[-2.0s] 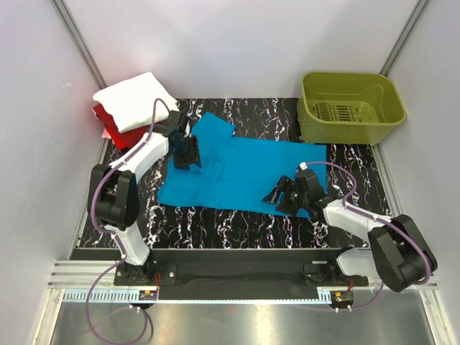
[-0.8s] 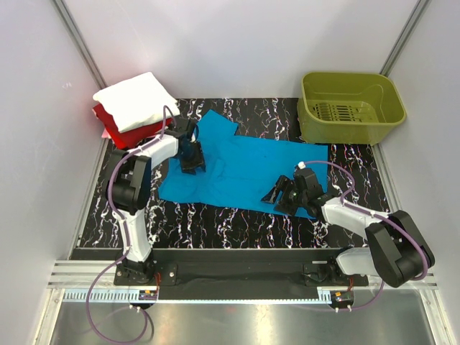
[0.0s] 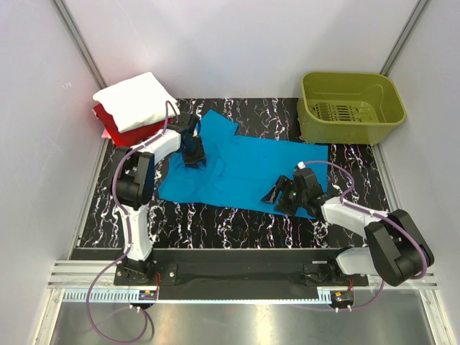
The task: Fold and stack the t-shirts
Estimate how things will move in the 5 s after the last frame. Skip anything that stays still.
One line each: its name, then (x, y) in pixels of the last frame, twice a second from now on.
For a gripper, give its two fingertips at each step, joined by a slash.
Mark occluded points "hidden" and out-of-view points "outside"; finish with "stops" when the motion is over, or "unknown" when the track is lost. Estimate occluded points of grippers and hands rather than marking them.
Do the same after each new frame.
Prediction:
blue t-shirt: (239, 170) (239, 170) (239, 170) (239, 170) (239, 170) (239, 170) (239, 170) (238, 171) (236, 180) (236, 192) (236, 196)
robot's left gripper: (198, 167)/(205, 165) (202, 166)/(202, 166) (186, 148)/(191, 146) (165, 168)/(182, 160) (165, 204)/(182, 192) (168, 200)/(182, 189) (176, 193)/(176, 193) (170, 194)/(170, 194) (167, 207)/(167, 207) (162, 229)/(168, 223) (147, 177)/(169, 166)
robot's right gripper: (262, 200)/(274, 208) (262, 200)/(274, 208) (262, 200)/(274, 208) (264, 199)/(277, 207) (306, 210)/(319, 226) (306, 216)/(319, 230) (308, 215)/(312, 220) (306, 213)/(306, 213) (312, 217)/(312, 217) (316, 224)/(317, 224) (297, 202)/(310, 217)

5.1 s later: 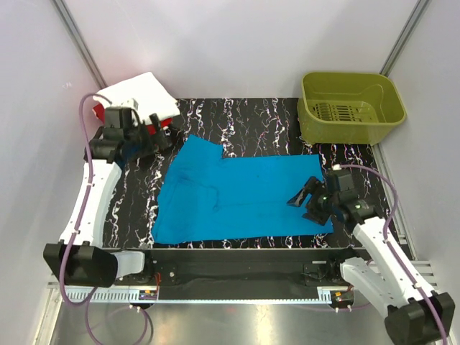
robot's left gripper: (147, 152)/(170, 143) (161, 124)/(181, 118) (181, 134)/(199, 131) (187, 137)/(204, 134) (197, 138)/(198, 138) (193, 141)/(193, 141) (188, 143)/(188, 143) (188, 147)/(188, 147) (189, 153)/(189, 153) stops
robot's right gripper: (288, 202)/(303, 214) (264, 214)/(280, 221) (259, 211)/(274, 218) (259, 212)/(274, 219) (259, 213)/(274, 220) (270, 183)/(290, 194) (317, 159)/(328, 168) (315, 155)/(323, 163) (313, 155)/(315, 157) (313, 158)/(313, 158) (318, 151)/(318, 151)

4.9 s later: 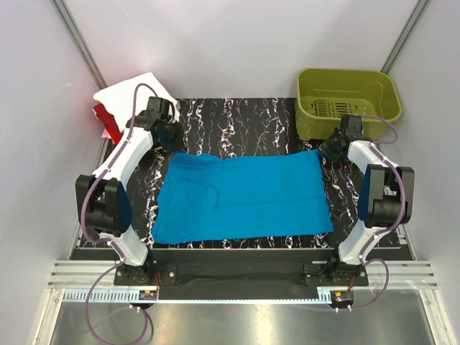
blue t-shirt: (239, 197) (241, 198) (242, 205) (241, 208) (241, 209) (241, 209) (241, 208) (240, 204) stops
robot's left gripper: (186, 151)/(186, 151) (182, 164)/(182, 164) (174, 180)/(174, 180) (172, 194)/(172, 194) (163, 203)/(177, 200) (170, 201)/(182, 198) (174, 212)/(184, 208) (183, 194)/(190, 191) (224, 133)/(238, 130) (180, 133)/(202, 130) (143, 188)/(169, 184)
robot's right gripper: (318, 152)/(318, 152) (321, 154)/(321, 154) (324, 167)/(324, 167) (329, 183)/(329, 183) (325, 184)/(329, 189) (315, 183)/(321, 188) (308, 181)/(312, 184) (287, 205)/(291, 207) (252, 238)/(264, 241) (228, 179)/(244, 177) (208, 173)/(223, 169)

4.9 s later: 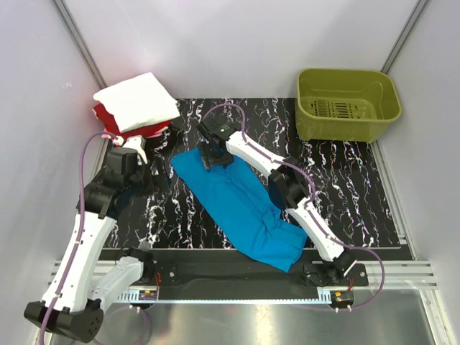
blue t-shirt: (238, 206) (242, 198) (259, 174) (255, 172) (254, 170) (254, 170) (246, 173) stops
robot's left gripper: (145, 185)/(170, 182) (137, 190)/(163, 186) (133, 186)/(160, 182) (165, 193)/(186, 190) (213, 213)/(231, 211) (246, 217)/(249, 216) (224, 220)/(227, 220) (202, 218)/(221, 215) (155, 202)/(181, 199) (151, 202)/(177, 199) (150, 201)/(176, 198)
robot's right gripper: (209, 171)/(224, 167) (208, 163)/(222, 163) (243, 122)/(254, 130) (234, 115)/(250, 127) (263, 128)/(285, 138) (279, 172)/(302, 181) (276, 193)/(295, 203) (256, 170)/(267, 175) (254, 162)/(256, 163) (243, 165)/(244, 165) (242, 164)/(247, 166)

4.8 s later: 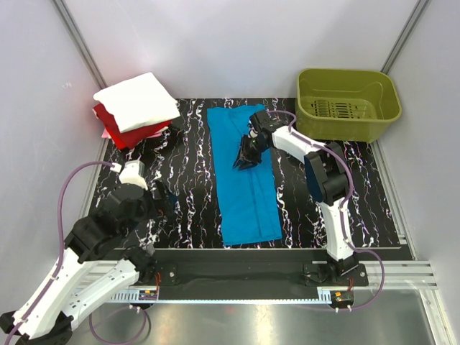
robot's right gripper: (234, 167)/(239, 169) (261, 162)/(262, 162) (261, 177)/(262, 177) (252, 188)/(252, 188) (249, 200)/(251, 200) (244, 227)/(246, 227) (238, 217)/(255, 217) (261, 231)/(274, 232) (259, 231)/(268, 232) (260, 235)/(269, 236) (265, 239)/(269, 240)

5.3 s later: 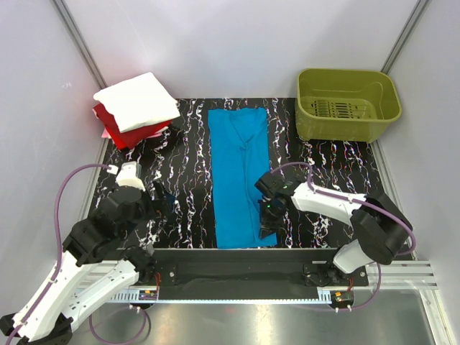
blue t-shirt: (241, 178) (241, 178) (241, 178) (241, 179) (240, 181) (240, 181) (238, 167) (238, 162) stops
robot's left gripper: (148, 201)/(174, 197) (162, 206)/(187, 204) (190, 236)/(211, 233) (206, 243)/(222, 240) (221, 245)/(221, 245) (222, 242)/(222, 242) (209, 205)/(209, 205) (211, 175)/(211, 175) (211, 167)/(211, 167) (208, 165)/(212, 164) (197, 139)/(214, 132)
robot's right gripper: (260, 237)/(260, 237) (247, 236)/(271, 236) (274, 239)/(290, 242) (271, 239)/(278, 240) (273, 238)/(273, 238) (276, 237)/(276, 237) (272, 197)/(272, 197) (270, 166)/(270, 166) (267, 161)/(267, 161) (261, 156)/(266, 158) (267, 138)/(278, 143)

